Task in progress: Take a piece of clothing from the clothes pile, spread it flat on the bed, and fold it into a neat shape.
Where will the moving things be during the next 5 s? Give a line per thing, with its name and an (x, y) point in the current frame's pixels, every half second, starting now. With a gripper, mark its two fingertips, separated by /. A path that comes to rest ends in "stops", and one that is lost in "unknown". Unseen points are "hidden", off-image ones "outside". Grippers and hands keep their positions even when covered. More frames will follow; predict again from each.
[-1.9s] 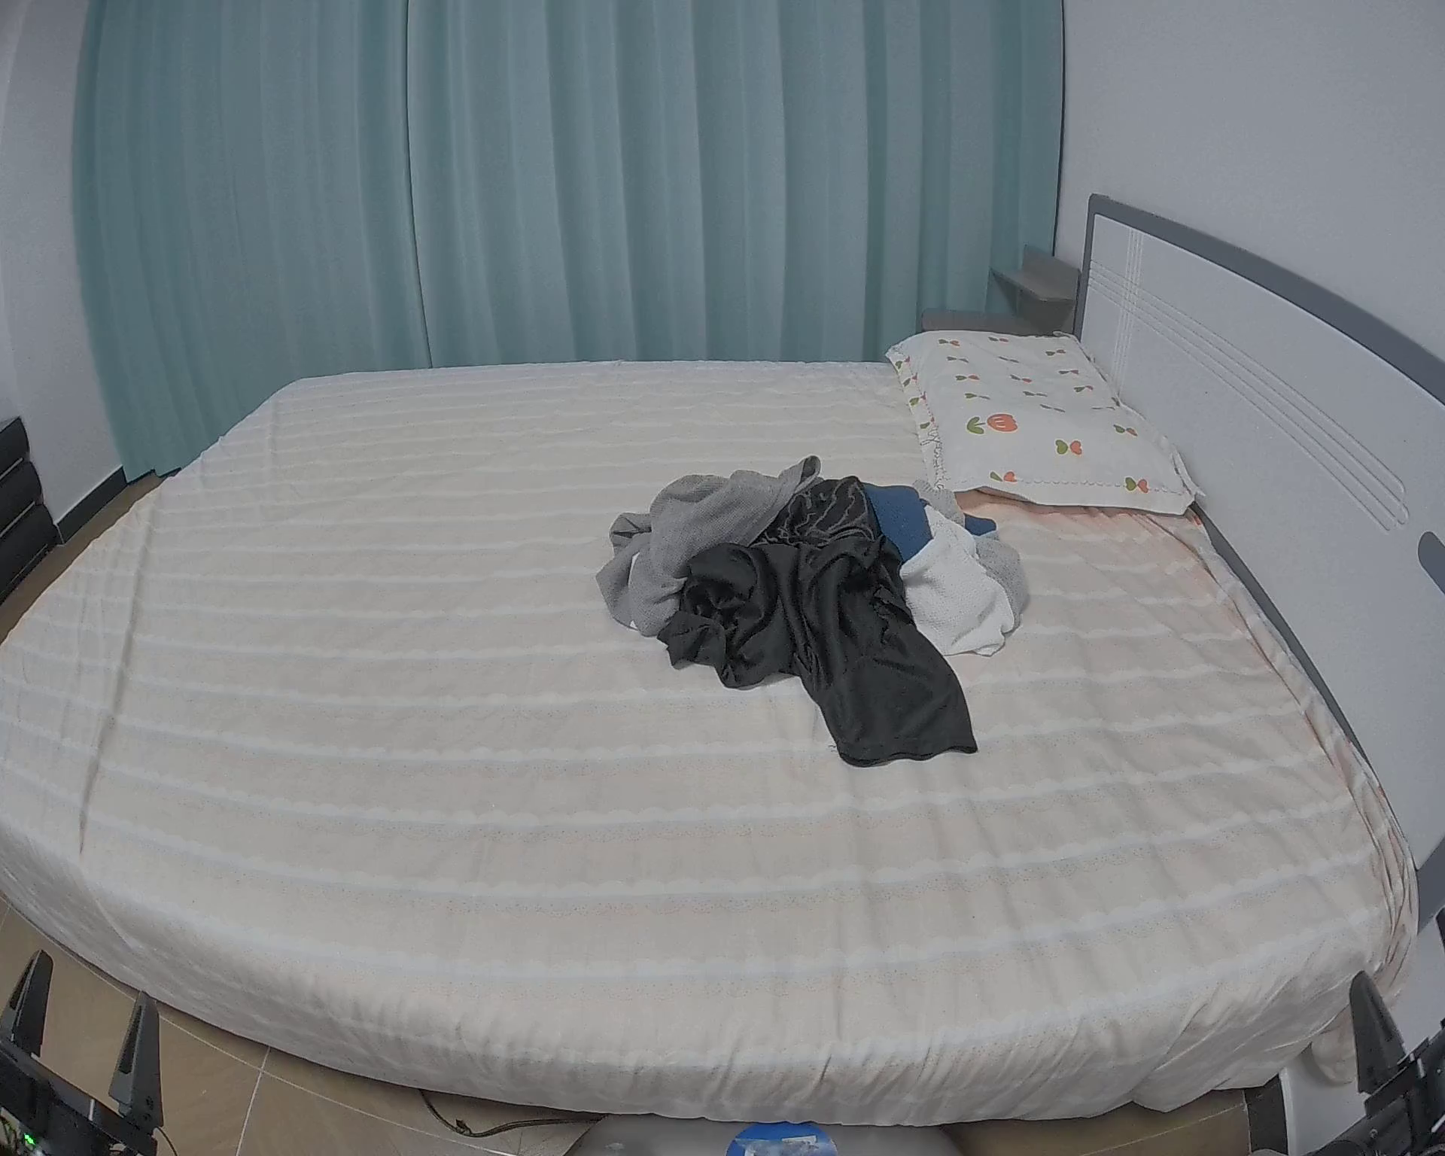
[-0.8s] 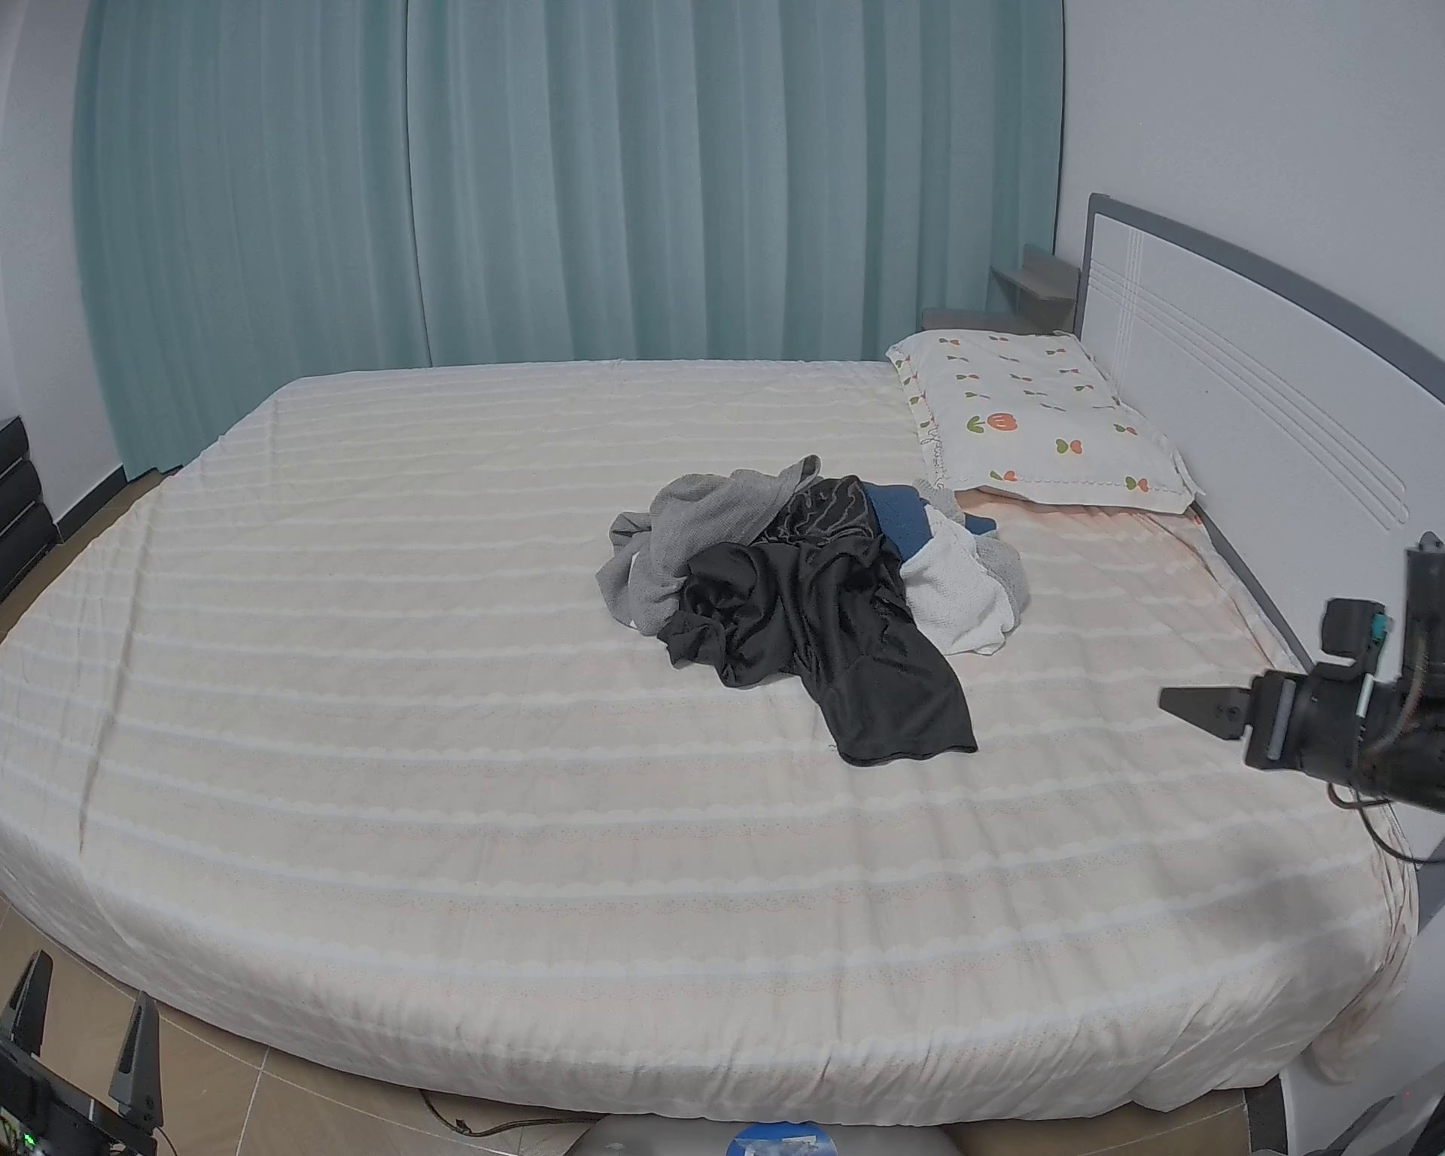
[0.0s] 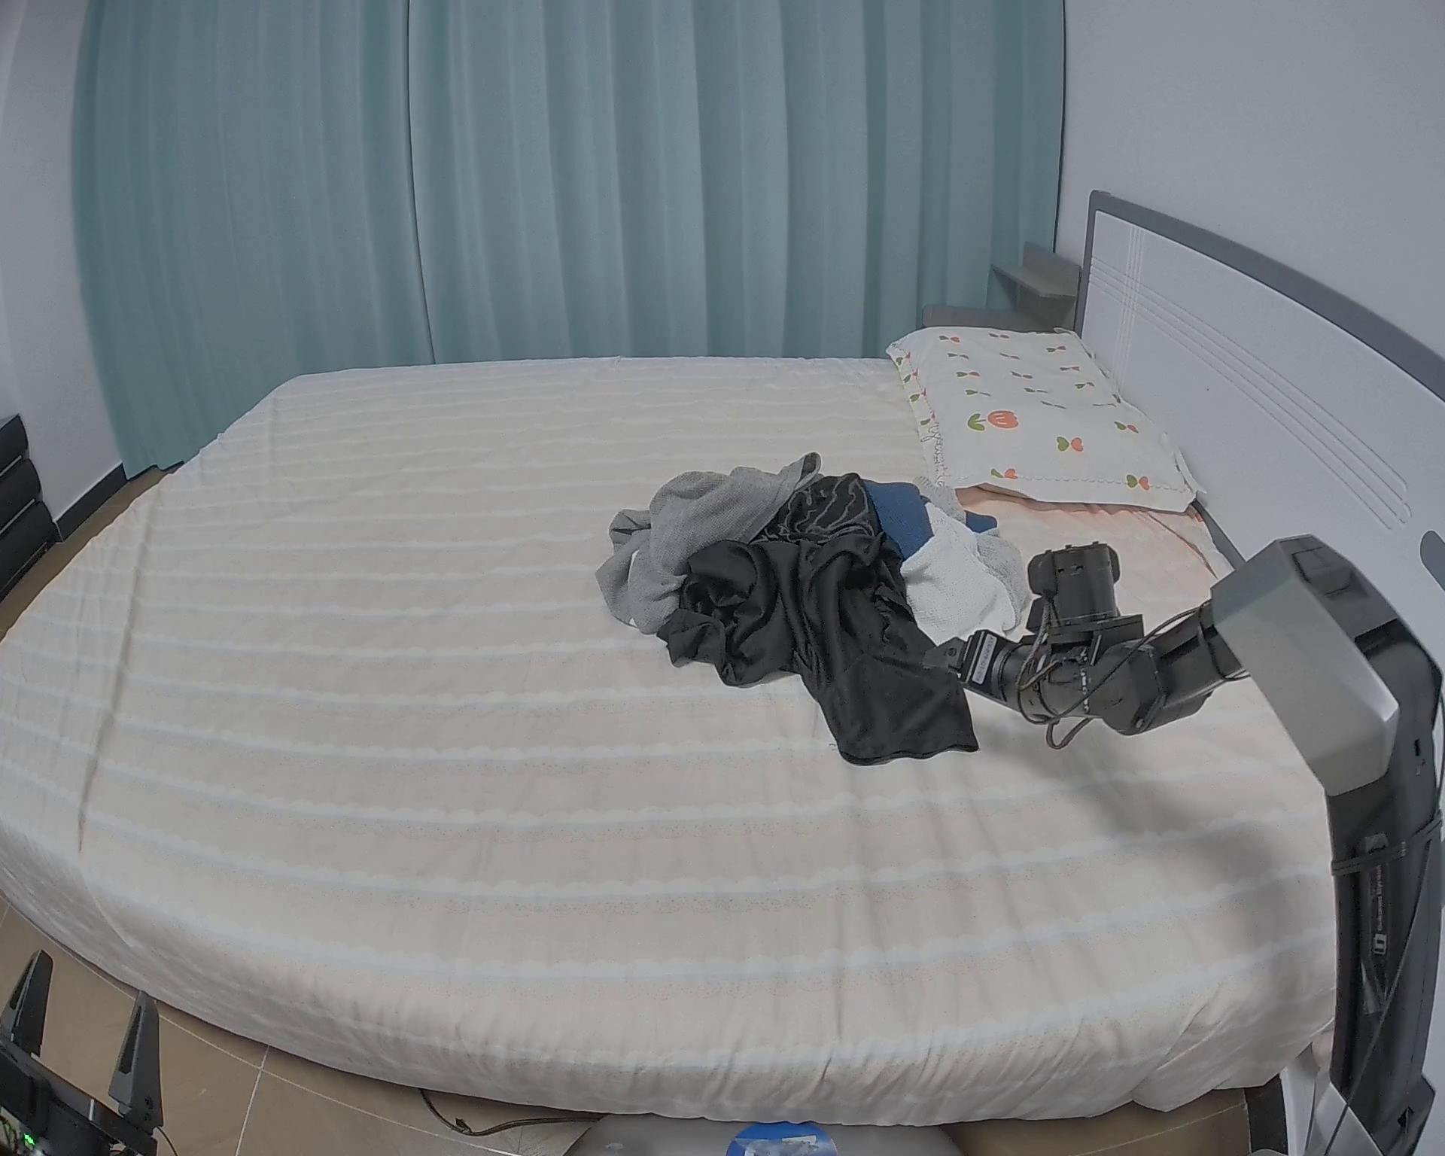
black T-shirt: (824, 639) (824, 639) (822, 637) (825, 631) (849, 630) (877, 630) (896, 630) stops
robot's left gripper: (52, 957)/(149, 999) (52, 958)/(149, 999) (52, 958)/(149, 999) (52, 957)/(149, 999) (52, 957)/(149, 999) (56, 954)/(158, 1006) (46, 843)/(143, 916) (234, 800)/(341, 857) (446, 785)/(553, 826) (598, 729)/(695, 761) (645, 706)/(734, 737)
robot's right gripper: (931, 657)/(1008, 692) (899, 684)/(973, 719) (926, 705)/(931, 707) (933, 706)/(937, 710) (937, 594)/(941, 599) (982, 391)/(984, 398) (990, 379)/(992, 387) (1002, 375)/(1004, 382) (995, 373)/(997, 381) (988, 363)/(991, 370) (989, 343)/(992, 351)

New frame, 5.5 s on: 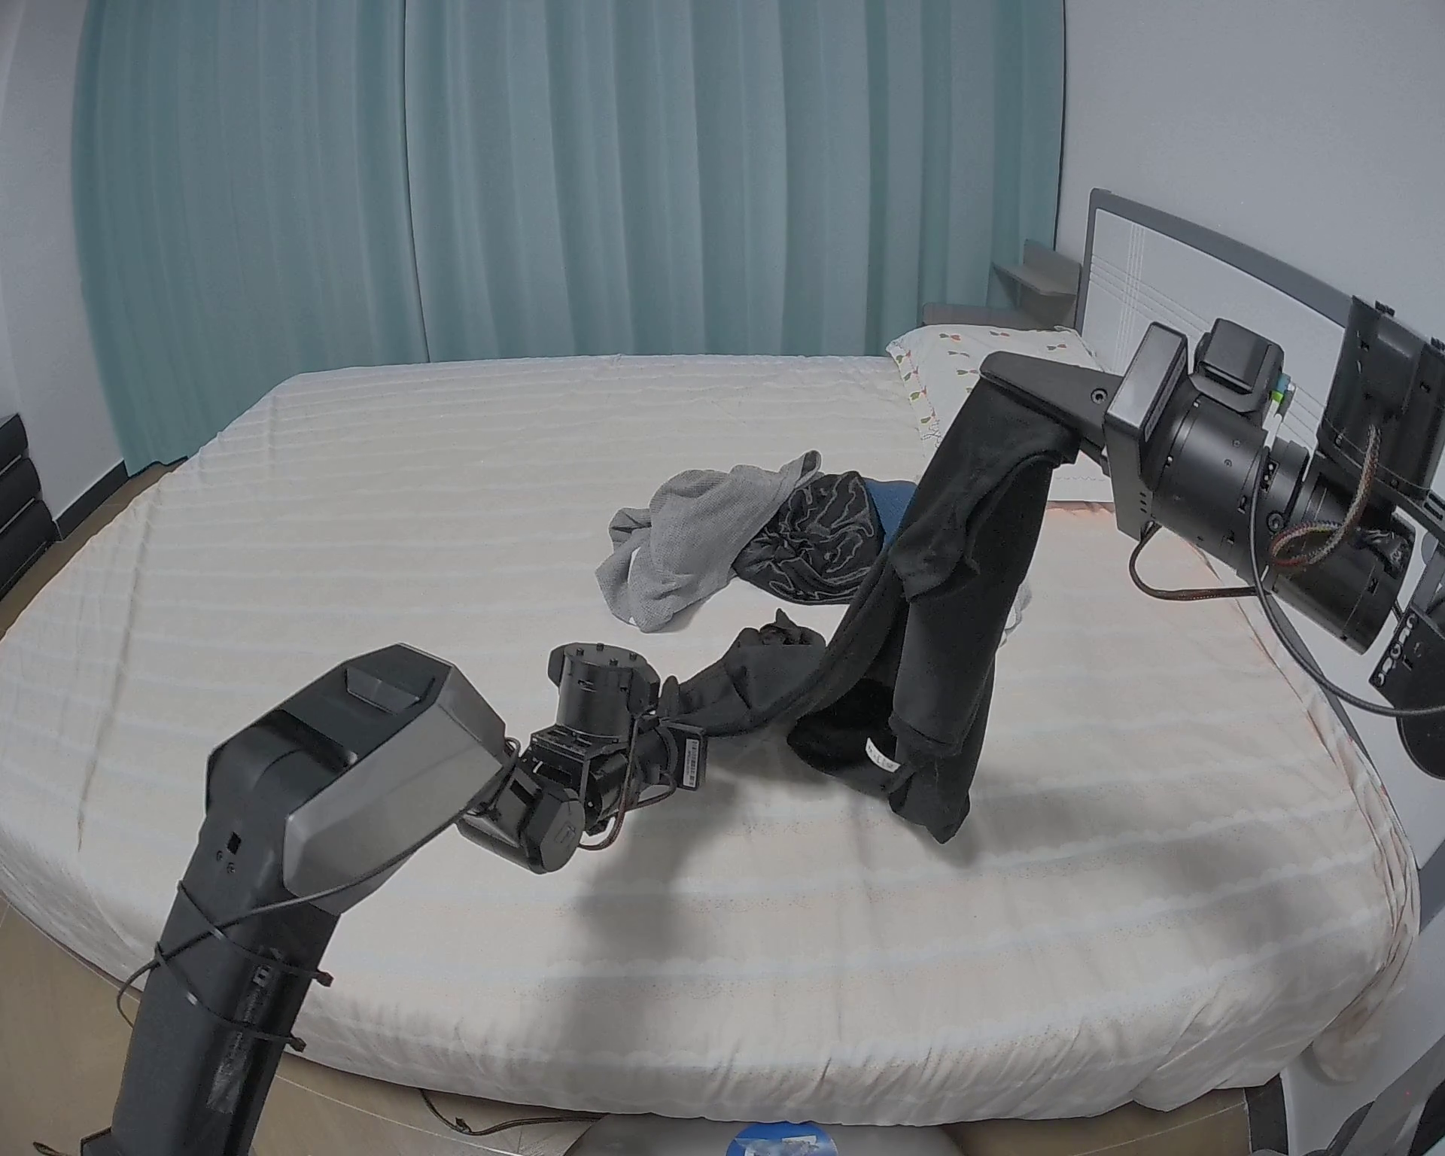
black T-shirt: (896, 628) (871, 639) (847, 587) (790, 745) (782, 739) (776, 733) (796, 730) (820, 734) (826, 743) stops
robot's left gripper: (676, 727)/(682, 727) (587, 644)/(595, 643) (527, 507)/(535, 502) (568, 668)/(574, 663) (571, 726)/(578, 721) (559, 704)/(565, 699) (542, 692)/(548, 686) (550, 704)/(556, 699) stops
robot's right gripper: (993, 360)/(997, 367) (957, 377)/(961, 383) (958, 242)/(962, 248) (883, 589)/(887, 593) (861, 631)/(866, 635) (874, 618)/(878, 622) (871, 625)/(875, 629) (881, 608)/(885, 612) stops

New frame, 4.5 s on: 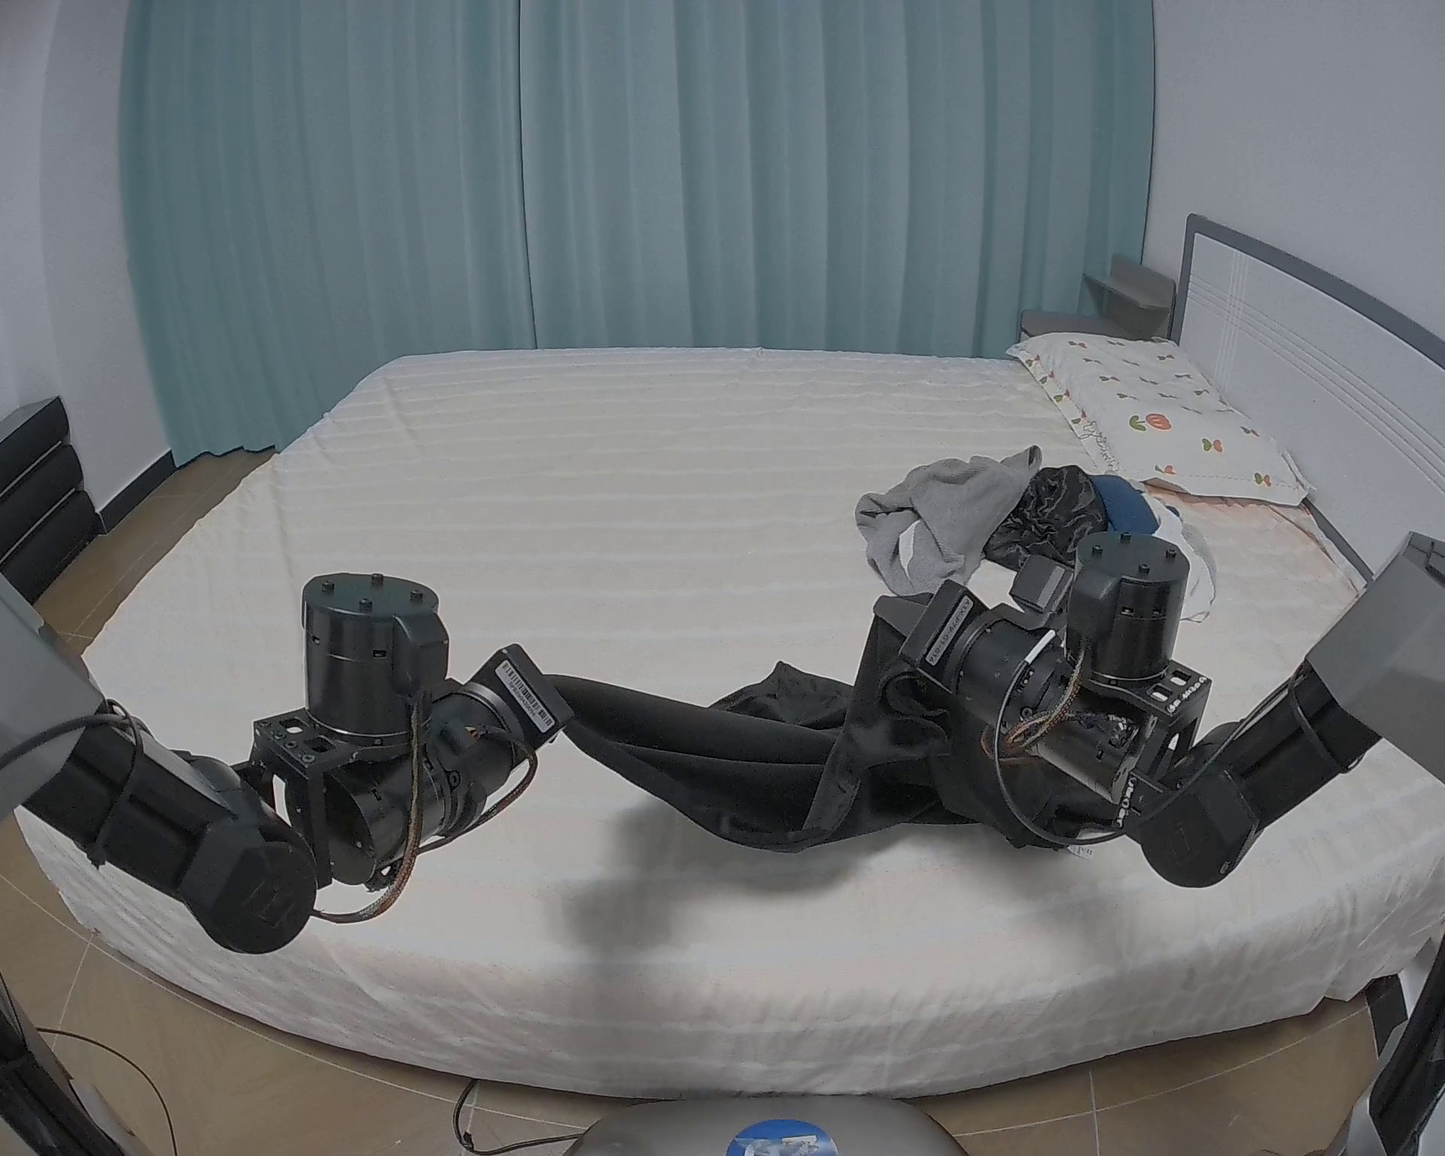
black T-shirt: (831, 747) (834, 751) (835, 756) (853, 788) (882, 763) (847, 671) (780, 610) (788, 654) (781, 717) (767, 781) (759, 820)
robot's left gripper: (548, 701)/(554, 696) (548, 704)/(554, 699) (542, 718)/(548, 713) (521, 760)/(527, 755) (468, 785)/(475, 780) (355, 629)/(362, 622) (365, 440)/(371, 431) (461, 442)/(467, 436) (526, 545)/(531, 541) (546, 611)/(552, 606) (491, 685)/(559, 626)
robot's right gripper: (884, 602)/(888, 605) (884, 606)/(889, 610) (887, 607)/(892, 611) (944, 659)/(949, 663) (1047, 636)/(1051, 640) (1228, 352)/(1229, 359) (1161, 193)/(1165, 200) (1067, 263)/(1071, 268) (987, 418)/(992, 421) (975, 524)/(980, 527) (974, 561)/(1034, 614)

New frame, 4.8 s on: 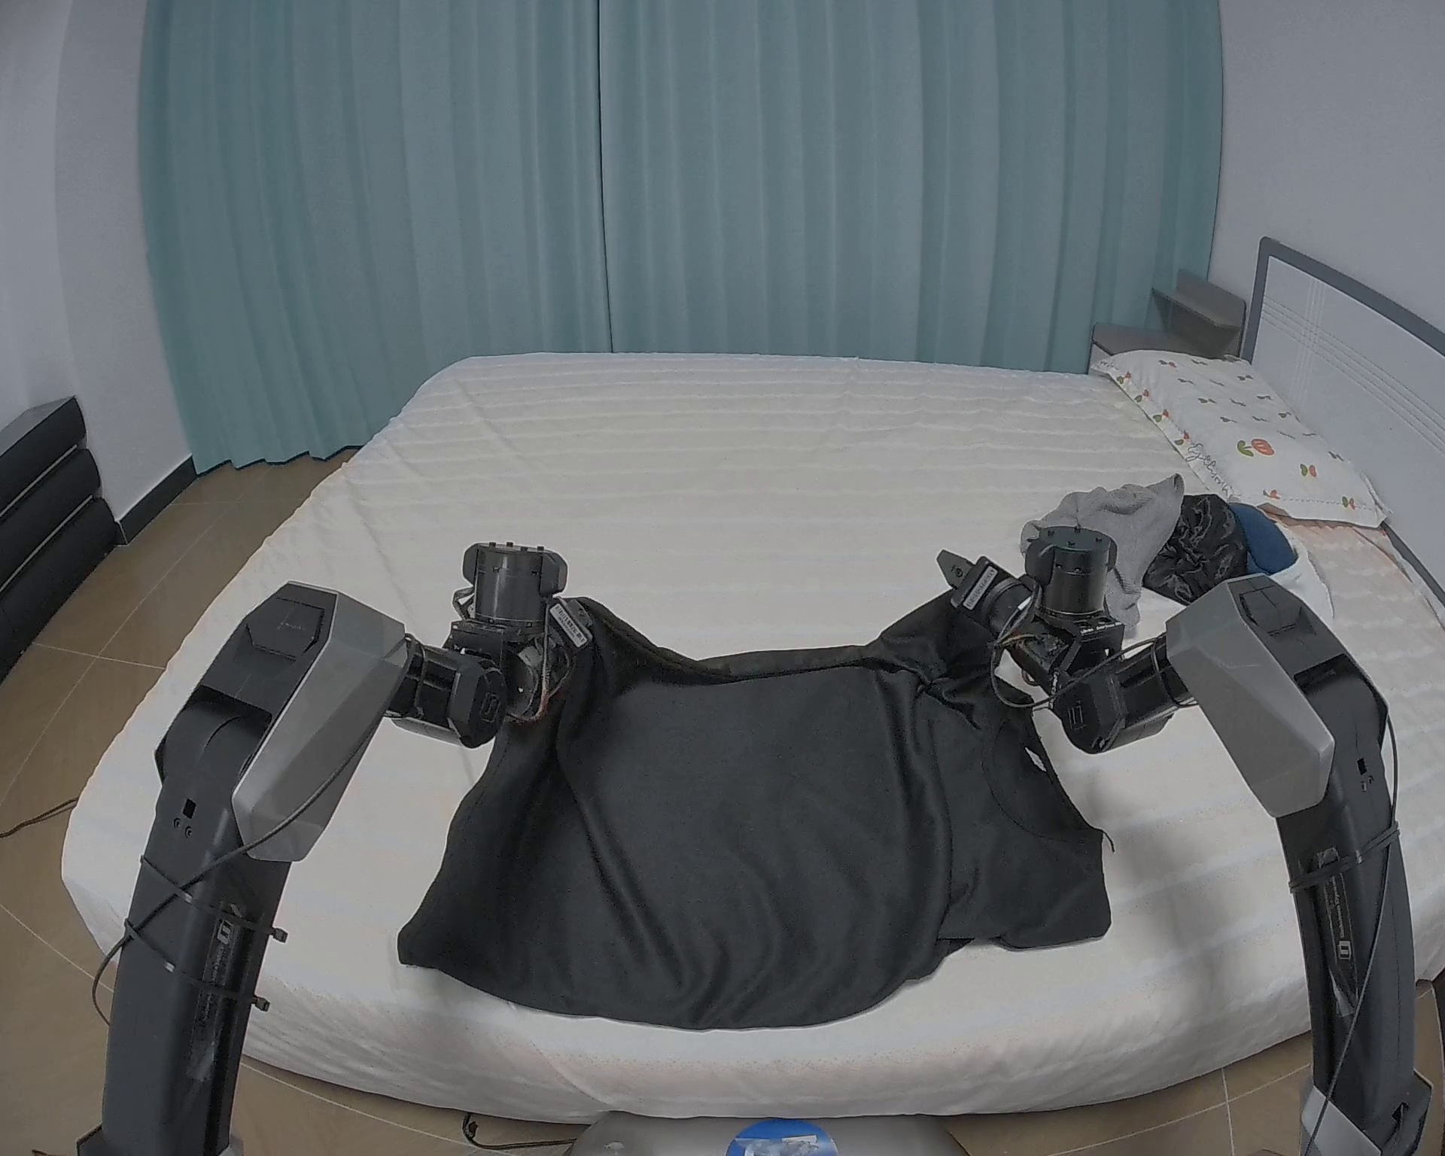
black T-shirt: (759, 820) (759, 820) (759, 820) (759, 833) (757, 856) (756, 855) (755, 849) (754, 842) (754, 838) stops
robot's left gripper: (511, 667)/(573, 617) (472, 706)/(542, 645) (444, 740)/(516, 672) (428, 774)/(488, 687) (446, 731)/(504, 646) (471, 710)/(542, 653) (495, 695)/(560, 663) (513, 621)/(517, 619) (511, 607)/(515, 605) (508, 614)/(512, 612) (506, 618)/(510, 615)
robot's right gripper: (952, 554)/(1009, 593) (1012, 574)/(1066, 635) (1024, 615)/(1073, 684) (1013, 667)/(1062, 736) (1012, 676)/(1058, 748) (1008, 680)/(1055, 751) (1009, 681)/(1056, 751) (993, 660)/(1041, 727) (965, 608)/(1016, 673) (966, 627)/(974, 637) (978, 557)/(981, 561)

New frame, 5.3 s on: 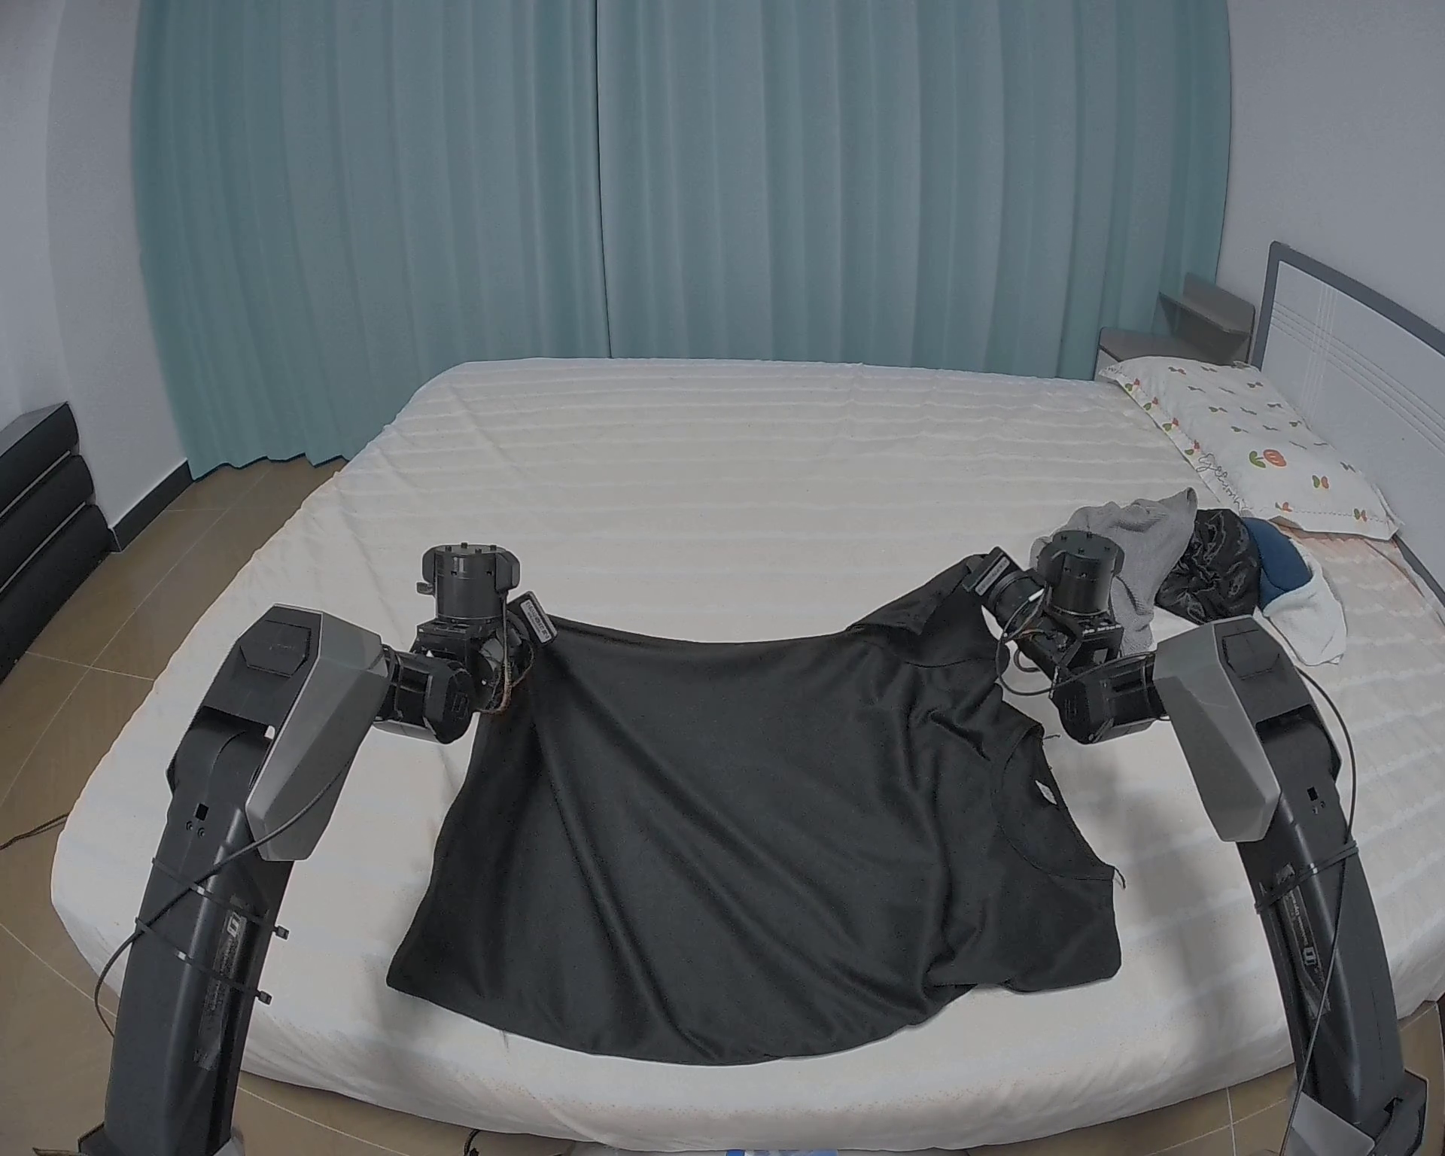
black T-shirt: (759, 826) (756, 835) (756, 835) (756, 833) (754, 813) (752, 824) (752, 816) (752, 791) (753, 761) (754, 747) (754, 743)
robot's left gripper: (509, 627)/(513, 624) (508, 642)/(513, 639) (506, 642)/(510, 640) (503, 643)/(507, 641) (499, 633)/(503, 631) (461, 656)/(531, 611) (432, 673)/(502, 617) (400, 799)/(471, 731) (391, 905)/(456, 832) (408, 902)/(472, 832) (430, 859)/(434, 855)
robot's right gripper: (974, 561)/(977, 564) (957, 585)/(1006, 634) (971, 603)/(1020, 653) (989, 626)/(993, 629) (1013, 591)/(1017, 594) (1001, 579)/(1049, 627) (1036, 625)/(1081, 684) (1067, 697)/(1108, 767) (1084, 734)/(1119, 808) (1077, 747)/(1113, 820) (1052, 779)/(1099, 843)

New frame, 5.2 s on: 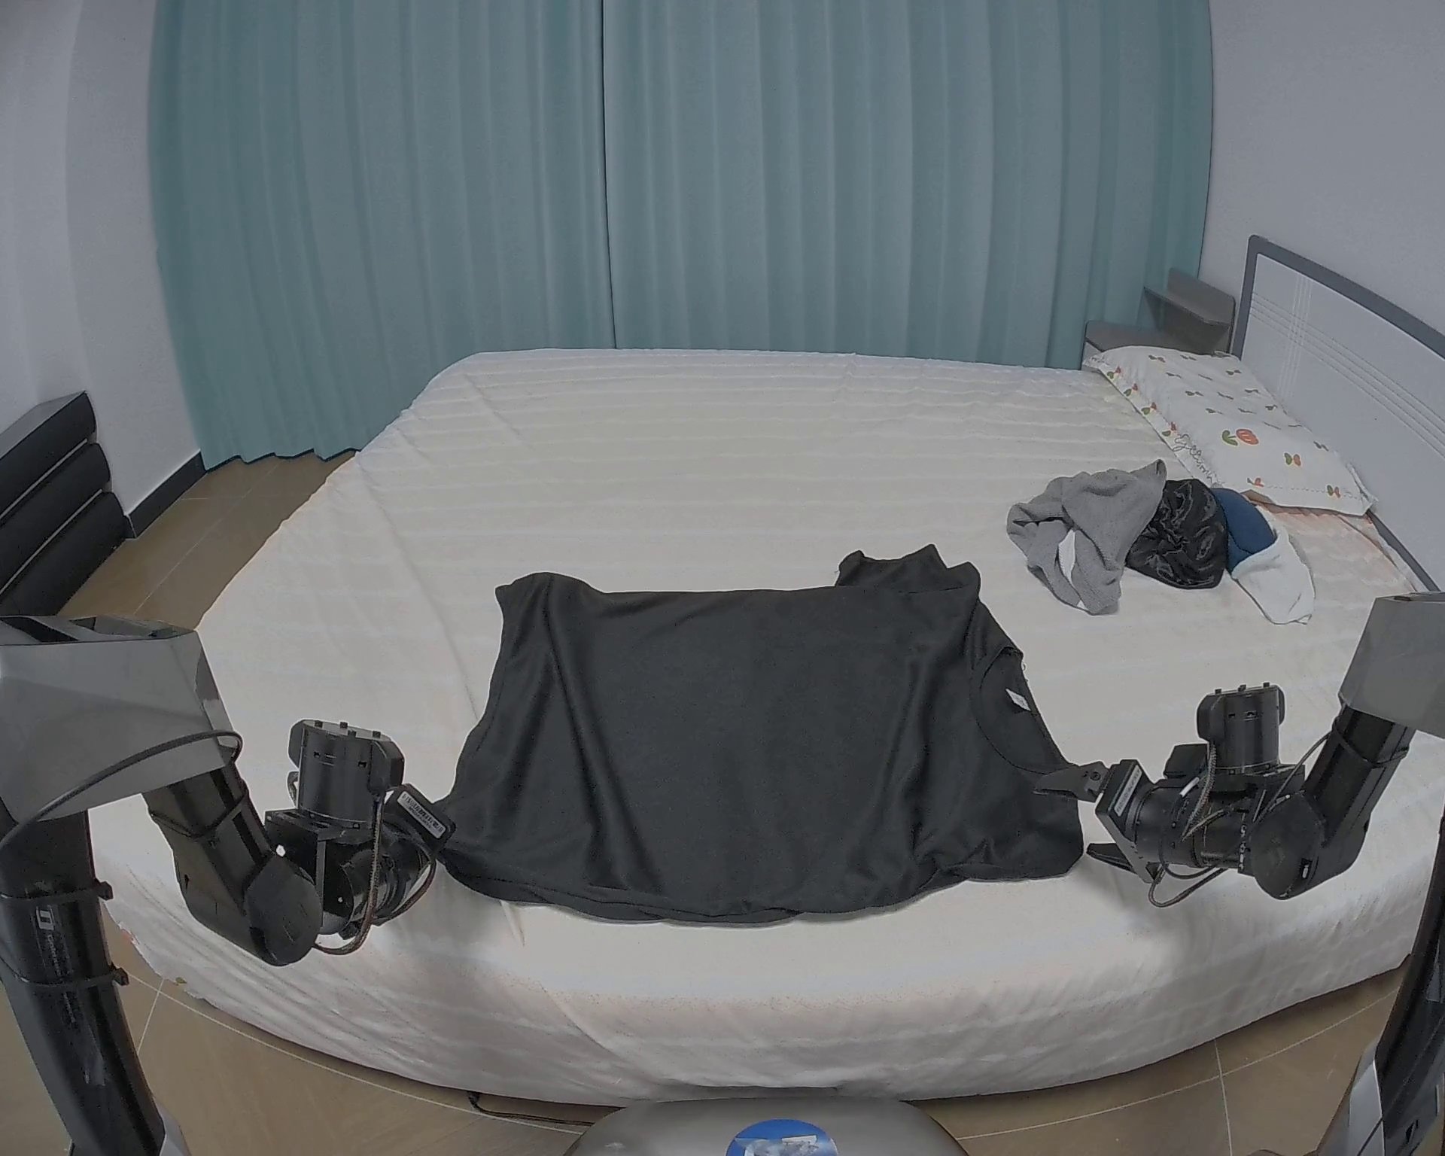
black T-shirt: (754, 741) (756, 728) (755, 713) (753, 703) (752, 700) (752, 700) (752, 700) (752, 700) (755, 705) (763, 722) (768, 734)
robot's left gripper: (427, 843)/(431, 839) (417, 815)/(421, 810) (406, 773)/(409, 768) (411, 778)/(413, 773) (412, 786)/(415, 781) (412, 788)/(415, 783) (412, 787)/(414, 782) (412, 787)/(414, 782) (405, 791)/(407, 786) (391, 809)/(394, 804) (369, 859)/(374, 855)
robot's right gripper: (1041, 783)/(1090, 845) (1046, 770)/(1048, 773) (1037, 665)/(1040, 669) (1005, 635)/(1008, 638) (991, 622)/(1035, 687) (990, 674)/(1039, 735) (948, 719)/(1004, 768) (971, 746)/(979, 753) (1019, 760)/(1022, 763) (1085, 827)/(1088, 830) (1153, 871)/(1155, 874)

